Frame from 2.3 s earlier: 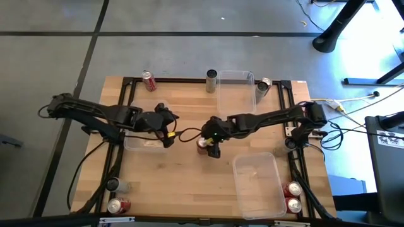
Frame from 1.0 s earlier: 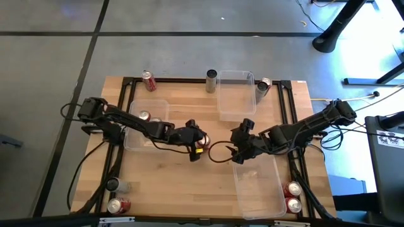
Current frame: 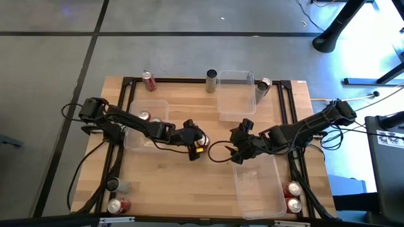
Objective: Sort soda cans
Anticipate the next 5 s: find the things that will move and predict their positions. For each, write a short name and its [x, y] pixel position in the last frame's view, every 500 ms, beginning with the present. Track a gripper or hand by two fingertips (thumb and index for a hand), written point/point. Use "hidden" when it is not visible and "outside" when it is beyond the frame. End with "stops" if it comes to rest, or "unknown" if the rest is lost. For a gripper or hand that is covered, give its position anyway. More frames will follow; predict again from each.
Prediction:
red soda can: [203, 143] [203, 142] [191, 136] [167, 130] [154, 130] [157, 134] [158, 136] [158, 137] [159, 138] [155, 137] [151, 136]
robot's left gripper: [204, 135]/[207, 148] [204, 137]/[207, 148] [191, 128]/[193, 140] [159, 117]/[164, 128] [152, 124]/[158, 134] [154, 129]/[160, 138] [157, 131]/[163, 141] [157, 132]/[163, 142] [157, 132]/[163, 142] [156, 130]/[163, 143] [162, 126]/[166, 140]
robot's right gripper: [225, 146]/[230, 131] [225, 146]/[230, 131] [225, 145]/[230, 131] [225, 144]/[230, 130] [224, 142]/[230, 128] [223, 142]/[230, 127] [223, 142]/[229, 127] [223, 143]/[229, 129] [222, 144]/[227, 129] [222, 144]/[227, 129] [241, 155]/[244, 139]

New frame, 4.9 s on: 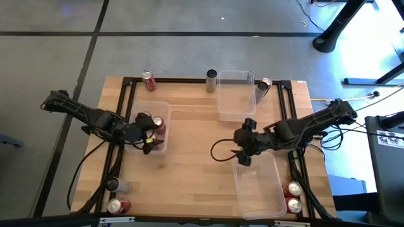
robot's left gripper: [159, 127]/[164, 141] [170, 125]/[172, 142] [178, 128]/[180, 146] [180, 129]/[182, 146] stops
robot's right gripper: [232, 151]/[235, 135] [268, 168]/[272, 152] [287, 187]/[292, 171] [289, 208]/[293, 192] [287, 219]/[293, 203] [294, 220]/[299, 204] [296, 216]/[300, 199] [291, 215]/[297, 199] [294, 215]/[299, 199] [296, 213]/[302, 197] [292, 212]/[298, 196]

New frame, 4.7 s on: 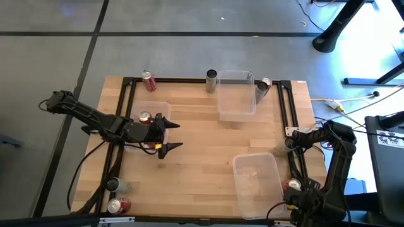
red soda can: hidden hidden hidden hidden [287, 222] [237, 190] [213, 156] hidden hidden hidden [196, 151]
robot's left gripper: [180, 127]/[183, 144] [180, 127]/[183, 144] [180, 127]/[183, 144] [180, 127]/[183, 144] [180, 128]/[183, 144] [180, 128]/[183, 144] [183, 131]/[186, 147] [180, 133]/[185, 147] [176, 133]/[181, 147] [162, 126]/[169, 141] [154, 124]/[161, 139]
robot's right gripper: [295, 209]/[301, 193] [290, 210]/[296, 195] [284, 212]/[290, 198] [291, 216]/[296, 203] outside/[296, 218] [240, 194]/[243, 178] [212, 154]/[214, 141] [202, 158]/[202, 146] [199, 160]/[199, 144] [204, 158]/[204, 141] [212, 161]/[211, 145]

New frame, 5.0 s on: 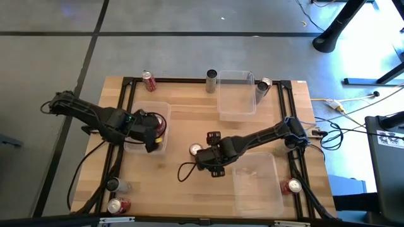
red soda can: hidden [151, 139] [151, 139] [151, 140] [154, 141] [158, 142] [159, 144] [158, 144] [158, 145] [159, 147] [160, 148]
red soda can: [196, 151] [196, 150] hidden hidden [200, 147] [191, 139] [175, 134] [155, 129] [151, 129] [152, 132] [155, 135]
robot's left gripper: [154, 124]/[161, 139] [147, 128]/[154, 143] [143, 132]/[150, 146] [148, 133]/[154, 148] [160, 133]/[166, 147] [174, 137]/[177, 153] [151, 128]/[157, 142] [129, 122]/[140, 133] [127, 124]/[139, 135] [125, 127]/[136, 138] [125, 127]/[137, 138]
robot's right gripper: [212, 161]/[211, 145] [194, 156]/[196, 140] [194, 158]/[196, 143] [195, 157]/[197, 145] [199, 151]/[201, 138] [199, 143]/[201, 131] [176, 139]/[178, 125] [158, 132]/[160, 119] [153, 133]/[156, 121] [155, 136]/[157, 124] [159, 138]/[160, 127]

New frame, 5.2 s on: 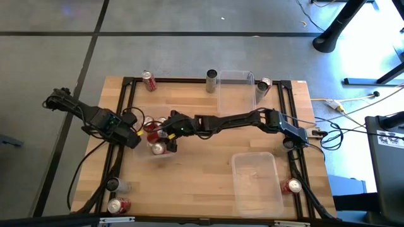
robot's left gripper: [126, 127]/[137, 138] [127, 127]/[138, 138] [127, 127]/[138, 138] [129, 126]/[139, 138] [150, 120]/[159, 132] [153, 119]/[164, 131] [151, 119]/[161, 131] [150, 119]/[160, 131] [154, 138]/[159, 153] [154, 152]/[157, 170] [149, 153]/[151, 165]
robot's right gripper: [159, 138]/[160, 126] [158, 139]/[161, 124] [159, 137]/[161, 124] [166, 131]/[166, 121] [178, 127]/[178, 120] [197, 122]/[198, 115] [197, 122]/[198, 116] [197, 123]/[198, 116] [202, 133]/[203, 126] [204, 143]/[204, 136] [205, 146]/[205, 139]

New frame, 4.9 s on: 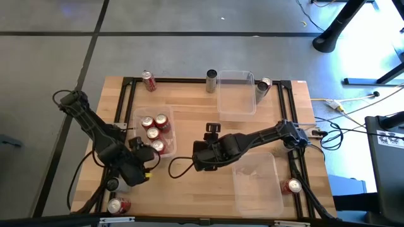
clear plastic bin: [155, 132] [155, 132] [161, 123] [168, 113] [174, 106] stops
red soda can: [160, 148] [160, 148] [166, 138] [171, 128] [176, 120] stops
red soda can: [155, 135] [155, 135] [161, 126] [168, 117] [173, 110] stops
red soda can: [150, 124] [150, 124] [156, 116] [163, 107] [169, 100] stops
red soda can: [163, 122] [163, 122] [170, 114] [176, 106] [182, 100] stops
human hand: outside outside outside outside outside outside outside outside [276, 225]/[283, 219] [272, 225]/[277, 219] [269, 226]/[273, 220]
robot's left gripper: [150, 153]/[153, 167] [151, 156]/[151, 157] [159, 143]/[159, 144] [167, 126]/[168, 129] [162, 121]/[164, 133] [159, 114]/[162, 126] [162, 112]/[166, 124] stops
robot's right gripper: [205, 146]/[205, 139] [205, 146]/[206, 138] [205, 146]/[206, 138] [206, 145]/[207, 138] [212, 138]/[213, 131] [237, 95]/[240, 89] [265, 66]/[271, 63] [270, 65]/[278, 64] [267, 68]/[281, 68] [264, 68]/[278, 70] [261, 80]/[274, 82]

